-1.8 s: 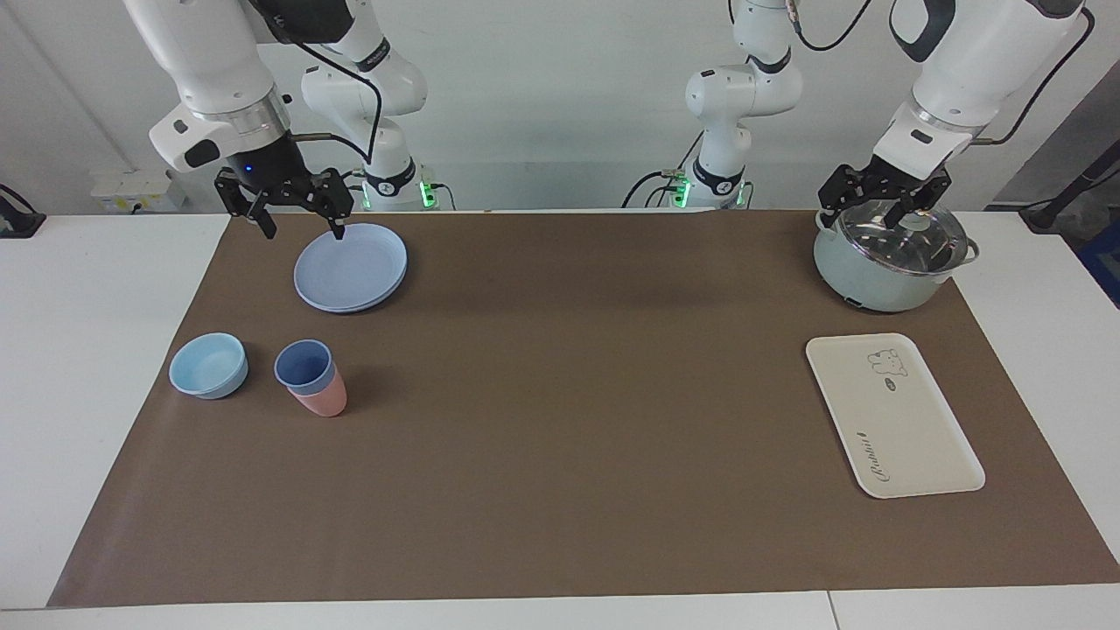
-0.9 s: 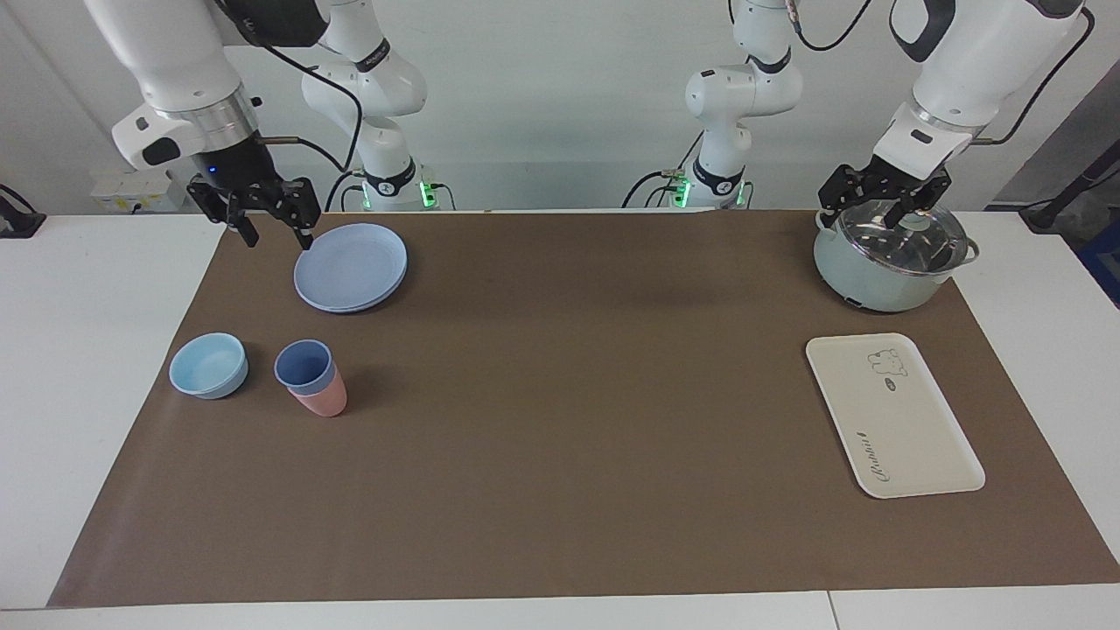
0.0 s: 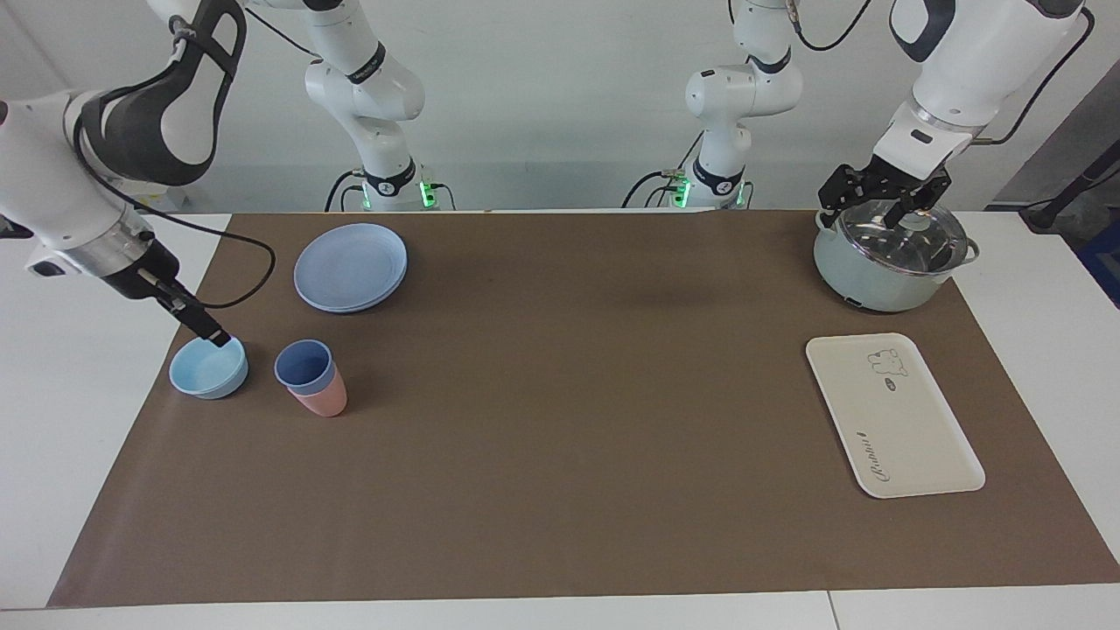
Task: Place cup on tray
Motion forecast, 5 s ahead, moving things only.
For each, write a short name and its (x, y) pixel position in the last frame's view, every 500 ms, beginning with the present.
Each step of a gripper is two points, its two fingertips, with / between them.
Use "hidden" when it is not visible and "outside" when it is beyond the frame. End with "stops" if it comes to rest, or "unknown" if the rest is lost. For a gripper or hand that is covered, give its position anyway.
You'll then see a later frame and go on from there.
blue cup: (310, 374) (310, 374) (310, 374) (310, 374) (310, 374) (324, 370) (339, 366) (384, 345) (470, 303) (536, 257) (577, 236)
pink cup: (317, 385) (317, 385) (317, 385) (317, 385) (317, 385) (327, 383) (338, 380) (381, 360) (463, 320) (528, 278) (564, 259)
robot's left gripper: (830, 222)/(888, 222) (830, 222)/(888, 222) (830, 222)/(888, 222) (830, 222)/(888, 222) (830, 222)/(888, 222) (830, 222)/(888, 222) (830, 222)/(888, 222) (830, 222)/(888, 222) (810, 224)/(867, 225) (671, 234)/(718, 230) (601, 210)/(646, 213)
robot's right gripper: (198, 316)/(223, 341) (232, 365)/(243, 398) (257, 394)/(261, 431) (295, 390)/(294, 432) (313, 376)/(313, 417) (330, 373)/(328, 414) (347, 375)/(347, 408) (385, 358)/(388, 393) (460, 324)/(469, 358) (523, 273)/(538, 305) (565, 253)/(583, 283)

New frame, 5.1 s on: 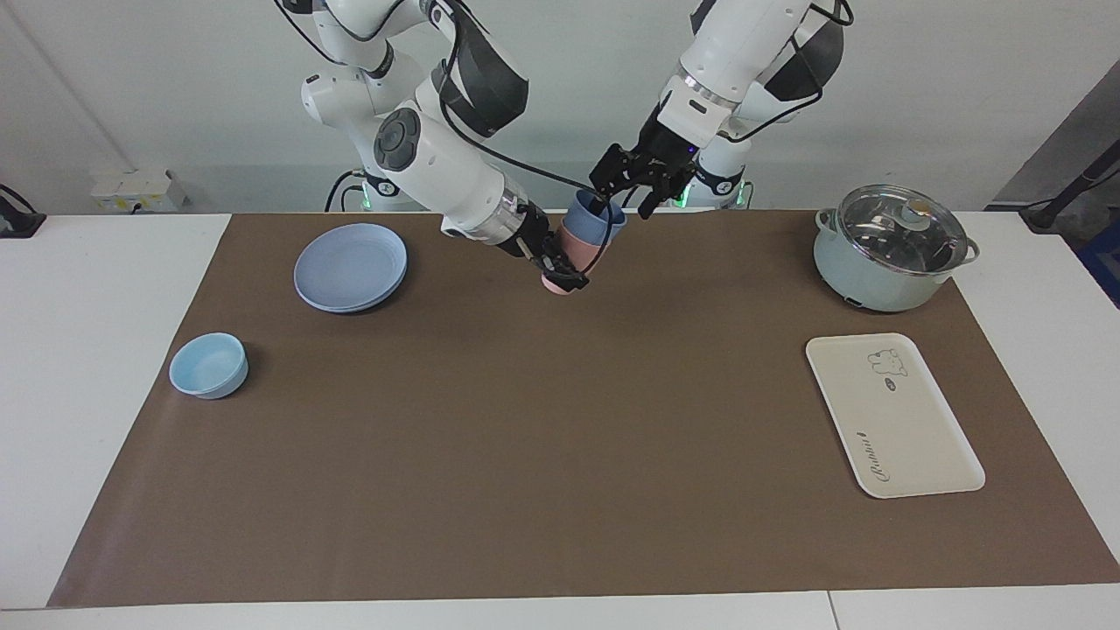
blue cup: (586, 234) (585, 234) (583, 231) (655, 204) (742, 246) (823, 317) (877, 361) (894, 380) stops
pink cup: (571, 257) (571, 257) (569, 257) (566, 257) (516, 285) (446, 331) (391, 357) (355, 365) (344, 366) stops
robot's left gripper: (597, 210)/(641, 213) (602, 230)/(621, 231) (606, 222)/(608, 223) (672, 189)/(674, 190) (768, 235)/(770, 235) (859, 322)/(861, 322) (922, 361)/(924, 360) (904, 372)/(918, 368) (889, 334)/(940, 333) (798, 305)/(853, 307) (787, 276)/(843, 277)
robot's right gripper: (566, 253)/(583, 283) (565, 255)/(581, 284) (562, 257)/(578, 287) (560, 257)/(575, 287) (510, 284)/(514, 320) (450, 332)/(445, 371) (406, 358)/(400, 395) (371, 360)/(365, 394) (363, 362)/(357, 394) stops

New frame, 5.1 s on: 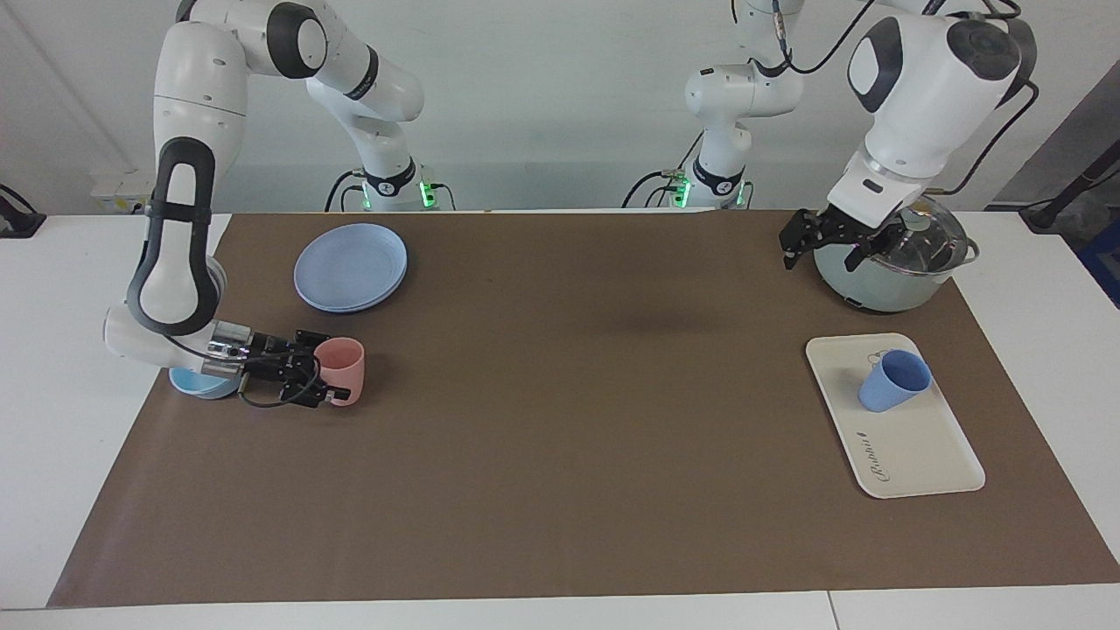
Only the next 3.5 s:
robot's left gripper: (790, 265)/(847, 267) (806, 244)/(862, 244) (819, 233)/(876, 232) (807, 227)/(864, 228) (808, 227)/(865, 228) (822, 227)/(879, 226) stops
robot's right gripper: (354, 360)/(350, 394) (333, 370)/(330, 405) (300, 385)/(299, 418) (254, 364)/(274, 390) (275, 309)/(324, 323) (288, 255)/(348, 263) (278, 249)/(340, 257) (283, 247)/(346, 249)

